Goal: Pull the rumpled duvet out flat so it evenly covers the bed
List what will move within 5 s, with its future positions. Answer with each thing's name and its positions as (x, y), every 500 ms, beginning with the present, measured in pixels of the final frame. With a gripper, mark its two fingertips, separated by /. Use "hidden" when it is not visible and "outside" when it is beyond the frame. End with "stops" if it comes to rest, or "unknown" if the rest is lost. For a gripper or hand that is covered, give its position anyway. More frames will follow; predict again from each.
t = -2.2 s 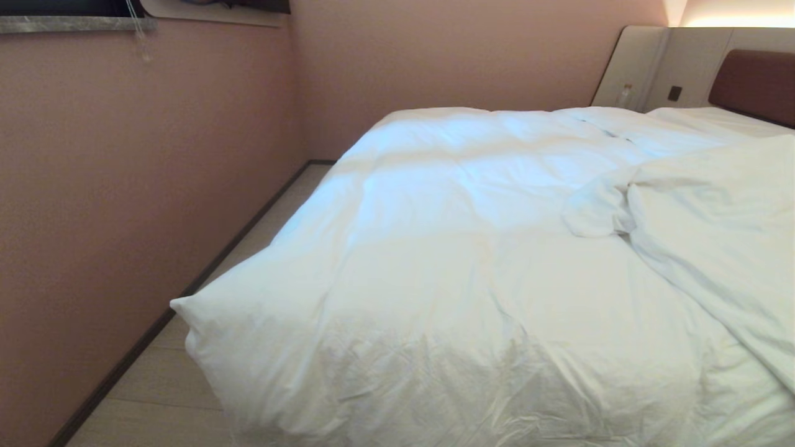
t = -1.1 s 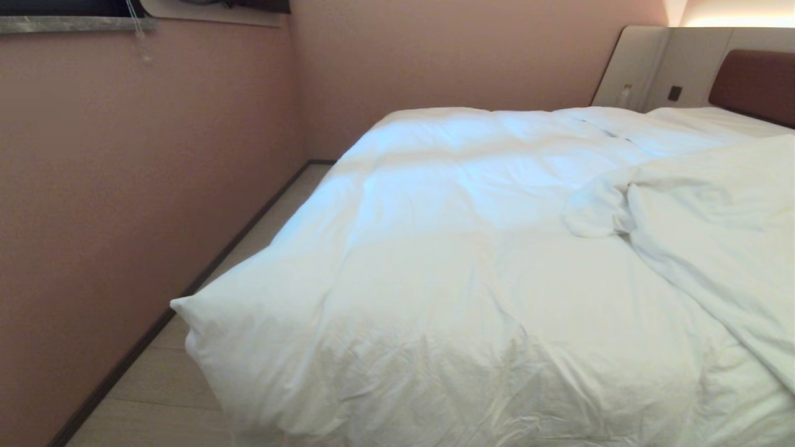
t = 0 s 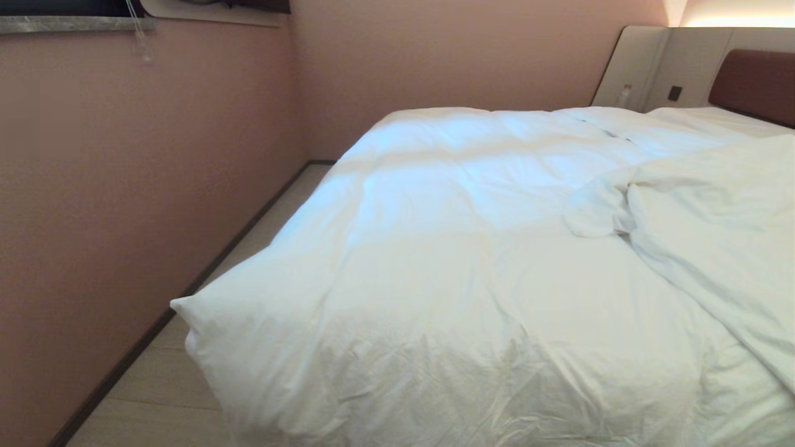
robot's left gripper: (27, 445)/(30, 445) (34, 446)/outside outside outside outside outside outside outside outside outside outside

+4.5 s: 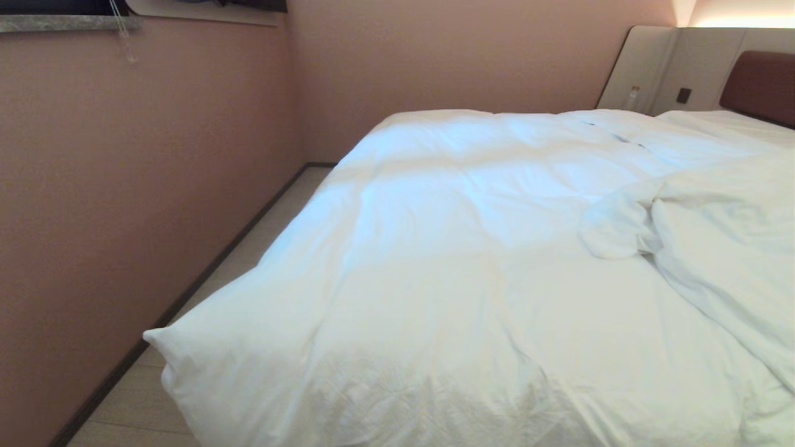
robot's left gripper: outside outside (67, 334)/(69, 333) (188, 275)/(189, 273) (188, 290)/(189, 289) (190, 303)/(191, 301) (195, 306)/(196, 305) (178, 284)/(179, 283) (169, 292)/(171, 291) (195, 292)/(196, 291) (197, 312)/(199, 311)

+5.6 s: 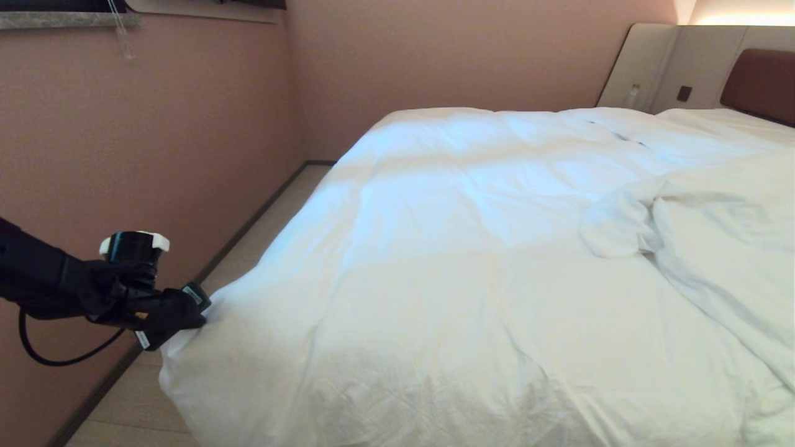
robot's left gripper: (207, 319)/(208, 317) (230, 328)/(231, 327) (214, 334)/(215, 333) (209, 344)/(211, 343) (199, 353)/(200, 352) (157, 331)/(159, 330) (106, 283)/(108, 281) (62, 285)/(64, 284) (21, 333)/(24, 332) outside outside

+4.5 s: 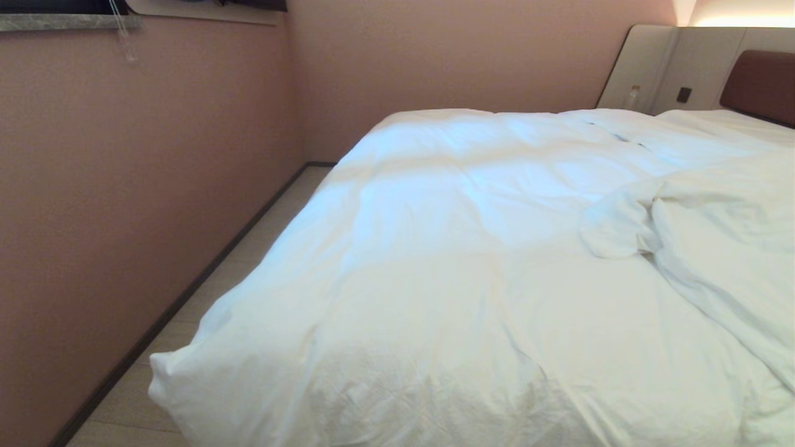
white duvet: (517, 298) (517, 298) (517, 298) (517, 298) (517, 298) (517, 298) (517, 298) (522, 289) (524, 287) (513, 286) (491, 286)

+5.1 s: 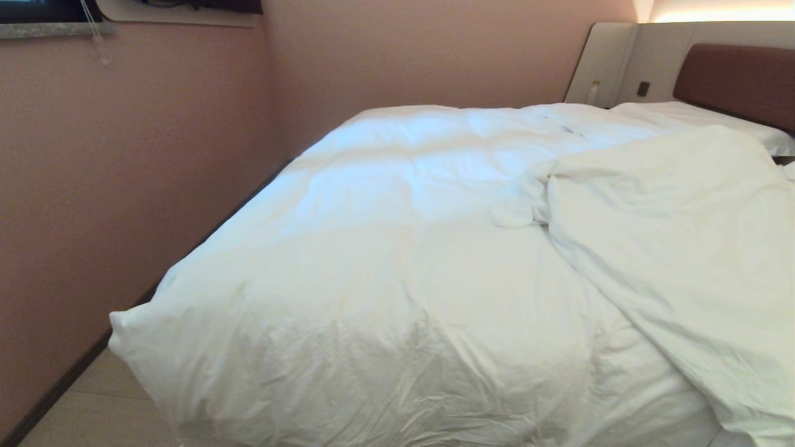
white duvet: (488, 286) (464, 287) (435, 287) (416, 287) stops
robot's right gripper: outside outside outside outside outside outside outside (691, 247)/(691, 247) (521, 195)/(521, 195) (470, 235)/(470, 235) (471, 248)/(484, 243)

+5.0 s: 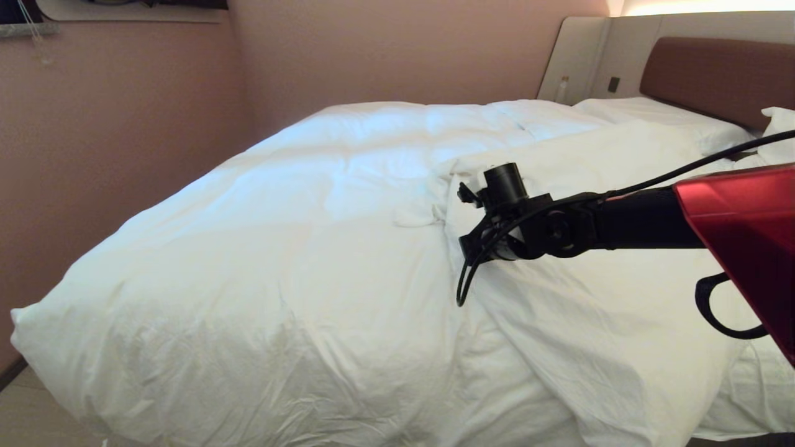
robot's right gripper: (471, 248)/(484, 243) (440, 253)/(476, 241) (437, 266)/(479, 250) (443, 268)/(487, 250) (452, 266)/(497, 246) (472, 260)/(516, 242) (487, 252)/(533, 234) (472, 245)/(518, 224) (481, 246)/(525, 223) (487, 248)/(530, 225) (500, 248)/(543, 226)

